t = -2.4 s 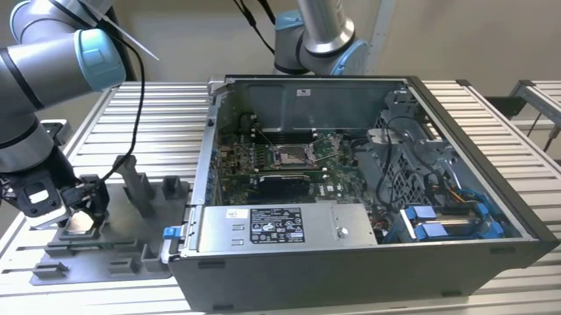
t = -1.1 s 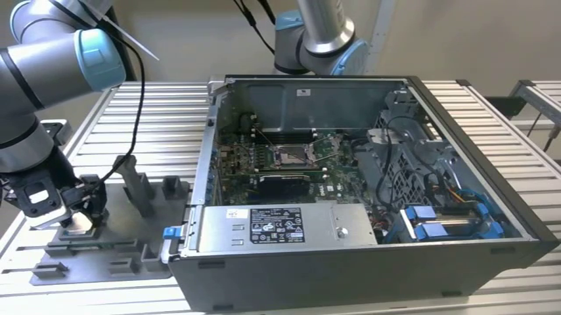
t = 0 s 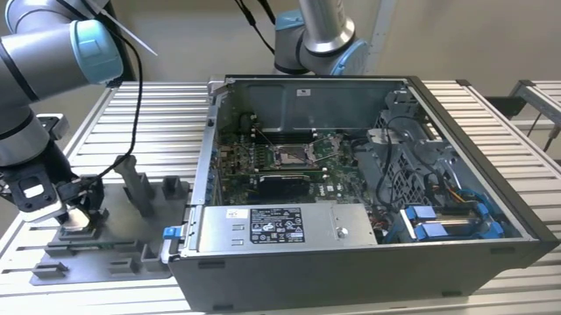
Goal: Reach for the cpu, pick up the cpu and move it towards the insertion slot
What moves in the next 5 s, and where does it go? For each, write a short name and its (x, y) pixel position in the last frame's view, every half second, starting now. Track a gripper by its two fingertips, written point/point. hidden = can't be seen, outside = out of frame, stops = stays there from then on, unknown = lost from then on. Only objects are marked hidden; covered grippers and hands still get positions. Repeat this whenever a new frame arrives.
silver square CPU: (76, 219) (75, 218) (75, 217) (74, 216) (72, 214) (71, 212) (69, 211) (67, 209) (65, 207) (63, 204) (61, 203)
gripper: (78, 223)/(78, 223) (77, 222)/(77, 222) (76, 221)/(76, 221) (76, 220)/(76, 220) (74, 218)/(74, 218) (73, 217)/(73, 217) (72, 215)/(72, 215) (70, 213)/(70, 213) (68, 210)/(68, 210) (66, 208)/(66, 208) (65, 206)/(65, 206)

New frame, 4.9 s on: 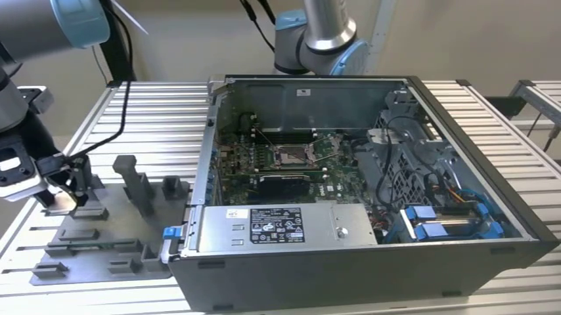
silver square CPU: (61, 203) (60, 201) (58, 199) (57, 197) (54, 194) (53, 192) (51, 190) (49, 188) (47, 185) (46, 183) (43, 181)
gripper: (65, 207)/(65, 207) (64, 205)/(64, 205) (62, 203)/(62, 203) (60, 201)/(60, 201) (58, 198)/(58, 198) (57, 196)/(57, 196) (55, 194)/(55, 194) (53, 191)/(53, 191) (51, 189)/(51, 189) (49, 186)/(49, 186) (47, 184)/(47, 184)

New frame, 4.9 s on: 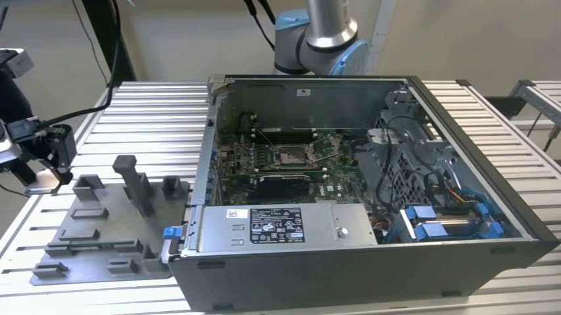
silver square CPU: (44, 181) (41, 179) (39, 176) (37, 173) (34, 170) (31, 166) (28, 162) (25, 159) (22, 156) (19, 151) (17, 148)
gripper: (48, 185)/(48, 185) (46, 182)/(46, 182) (44, 180)/(44, 180) (42, 177)/(42, 177) (39, 173)/(39, 173) (36, 170)/(36, 170) (33, 166)/(33, 166) (30, 162)/(30, 162) (27, 158)/(27, 158) (24, 154)/(24, 154) (21, 150)/(21, 150)

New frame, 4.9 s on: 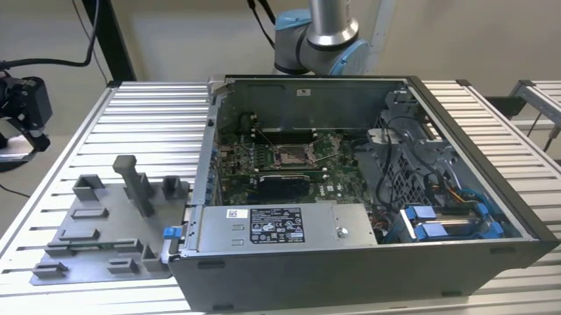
silver square CPU: (17, 148) (19, 147) (21, 147) (24, 147) (26, 146) (34, 146) (46, 145) (58, 144) (70, 144) (82, 143) (94, 143)
gripper: (21, 151)/(21, 151) (19, 149)/(19, 149) (19, 148)/(19, 148) (22, 148)/(22, 148) (29, 148)/(29, 148) (37, 148)/(37, 148) (48, 147)/(48, 147) (61, 147)/(61, 147) (74, 147)/(74, 147) (86, 146)/(86, 146) (98, 146)/(98, 146)

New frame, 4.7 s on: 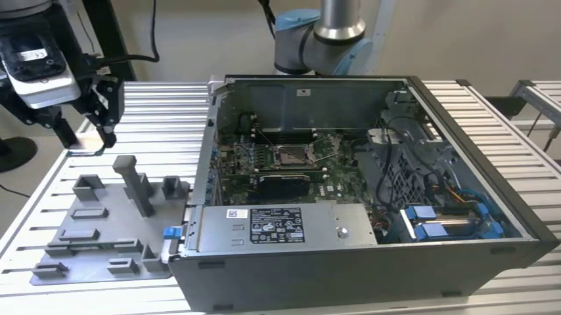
silver square CPU: (87, 143) (99, 143) (112, 142) (124, 142) (138, 141) (150, 141) (162, 141) (175, 140) (187, 140) (199, 139) (212, 139)
gripper: (91, 146)/(91, 146) (103, 146)/(103, 146) (116, 145)/(116, 145) (129, 145)/(129, 145) (141, 144)/(141, 144) (153, 144)/(153, 144) (165, 143)/(165, 143) (177, 143)/(177, 143) (188, 143)/(188, 143) (201, 142)/(201, 142) (214, 142)/(214, 142)

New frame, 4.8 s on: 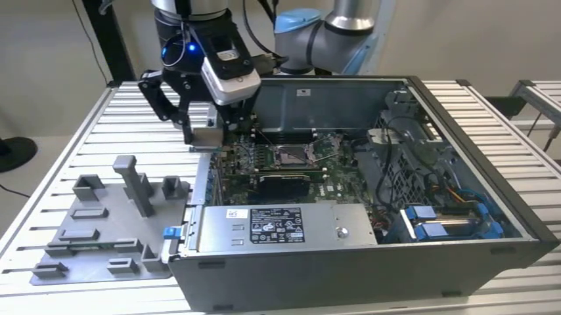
silver square CPU: (207, 139) (220, 139) (233, 138) (245, 137) (255, 137) (266, 137) (276, 137) (286, 136) (294, 136) (302, 136) (309, 136)
gripper: (209, 142)/(209, 142) (223, 141)/(223, 141) (235, 141)/(235, 141) (248, 140)/(248, 140) (259, 140)/(259, 140) (269, 140)/(269, 140) (278, 139)/(278, 139) (286, 139)/(286, 139) (294, 139)/(294, 139) (302, 138)/(302, 138) (310, 138)/(310, 138)

